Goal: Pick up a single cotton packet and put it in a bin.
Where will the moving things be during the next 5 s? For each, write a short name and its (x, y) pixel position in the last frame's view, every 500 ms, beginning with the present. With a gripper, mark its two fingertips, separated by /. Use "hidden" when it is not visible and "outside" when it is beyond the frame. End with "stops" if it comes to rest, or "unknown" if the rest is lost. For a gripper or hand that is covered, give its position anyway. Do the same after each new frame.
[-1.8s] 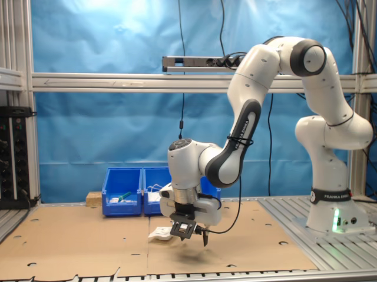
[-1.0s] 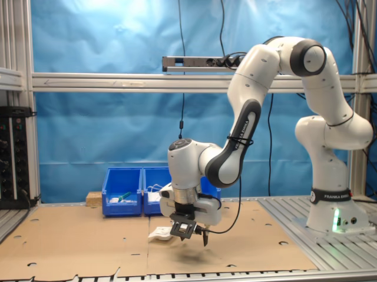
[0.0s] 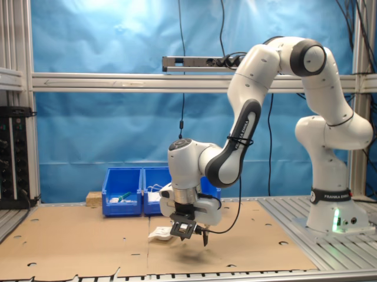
gripper: (184, 239)/(205, 244) (184, 239)/(205, 244) (184, 239)/(205, 244) (184, 239)/(205, 244) (184, 239)/(205, 244) (184, 239)/(205, 244) (184, 239)/(205, 244) (184, 239)/(205, 244) (184, 239)/(205, 244) (184, 239)/(205, 244) (175, 223)/(196, 229)

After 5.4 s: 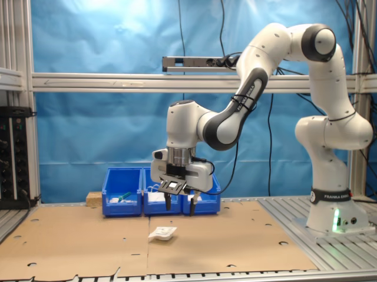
gripper: (169, 210)/(191, 216) (165, 203)/(187, 208) (159, 194)/(182, 197) (156, 193)/(180, 195) (151, 195)/(175, 196) (153, 200)/(176, 200) (154, 203)/(177, 203) (153, 208)/(176, 208) (152, 217)/(176, 217) (153, 227)/(175, 227) (154, 235)/(177, 235)

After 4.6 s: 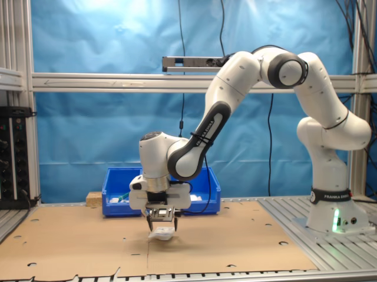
white cotton packet: (163, 233) (163, 233) (163, 233) (163, 233) (163, 233) (163, 233) (162, 233) (162, 233) (162, 232) (162, 229) (161, 217)
gripper: (153, 229)/(176, 230) (154, 236)/(177, 236) (153, 235)/(176, 236) (153, 235)/(175, 236) (153, 235)/(175, 236) (153, 235)/(175, 236) (153, 235)/(175, 236) (159, 235)/(169, 236) (162, 235)/(166, 235) (161, 235)/(166, 235) (161, 223)/(165, 223)

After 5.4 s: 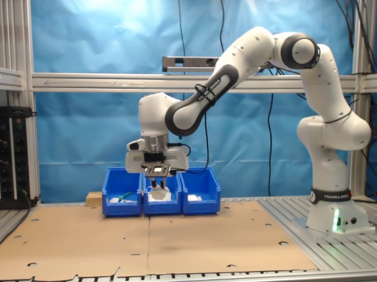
white cotton packet: (158, 193) (166, 166) (180, 157) (188, 153) (195, 150) (194, 150) (193, 149) (193, 163) (198, 196) stops
gripper: (158, 199)/(162, 200) (164, 170)/(169, 170) (178, 162)/(183, 161) (188, 158)/(191, 158) (194, 154)/(197, 154) (193, 154)/(197, 153) (192, 153)/(196, 153) (192, 153)/(195, 153) (184, 154)/(201, 151) stops

